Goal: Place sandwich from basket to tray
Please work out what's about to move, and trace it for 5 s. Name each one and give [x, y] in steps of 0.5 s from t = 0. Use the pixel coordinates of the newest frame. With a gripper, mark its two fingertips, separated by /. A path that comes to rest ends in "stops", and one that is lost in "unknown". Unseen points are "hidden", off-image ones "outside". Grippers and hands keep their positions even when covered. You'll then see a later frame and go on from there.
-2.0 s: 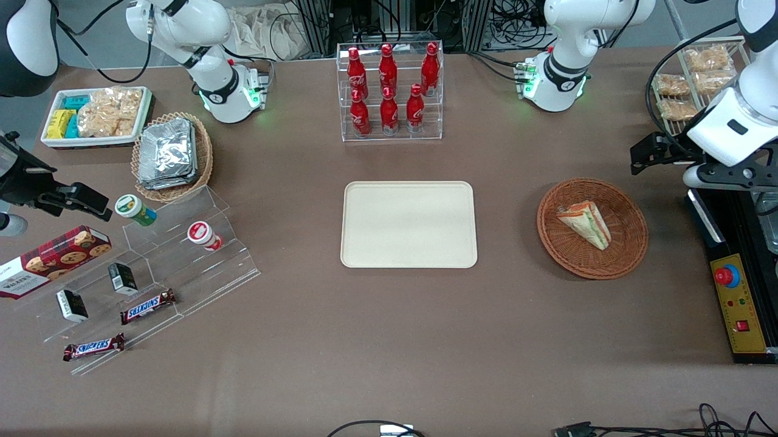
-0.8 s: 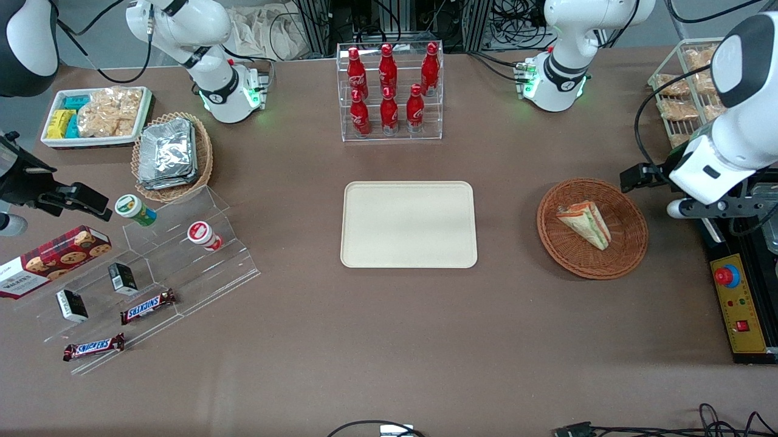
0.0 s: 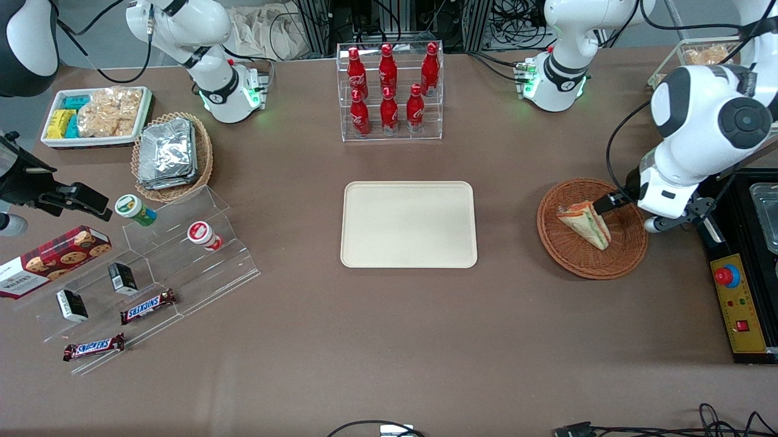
wrapped triangular sandwich: [587, 223] [587, 223] [587, 223] [587, 223] [587, 223] [592, 224] [593, 225] [584, 225] [575, 225] [528, 218] [484, 217]
gripper: [599, 210]/[632, 196] [587, 215]/[615, 198] [586, 215]/[611, 198] [583, 222]/[605, 204] [579, 225]/[599, 207] [585, 223]/[593, 216] [603, 216]/[609, 213] [604, 214]/[611, 214] [574, 209]/[581, 210] [524, 201]/[532, 202] [479, 200]/[487, 201]

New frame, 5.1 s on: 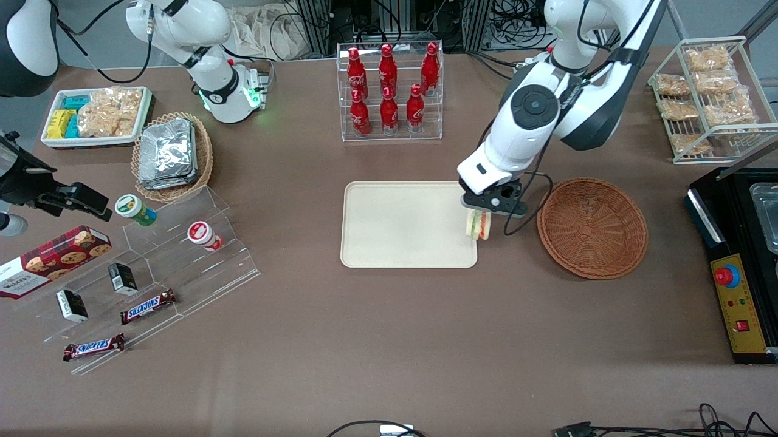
wrapped triangular sandwich: [479, 217] [458, 220] [449, 220] [446, 219] stops
gripper: [476, 200]/[484, 201] [456, 206]/[463, 208] [448, 209]/[454, 210] [443, 211]/[449, 212] [437, 210]/[450, 212] [431, 213]/[462, 215] [453, 234]/[488, 229] [489, 250]/[525, 239] [500, 258]/[536, 245] [530, 254]/[569, 242] [593, 217]/[637, 210]

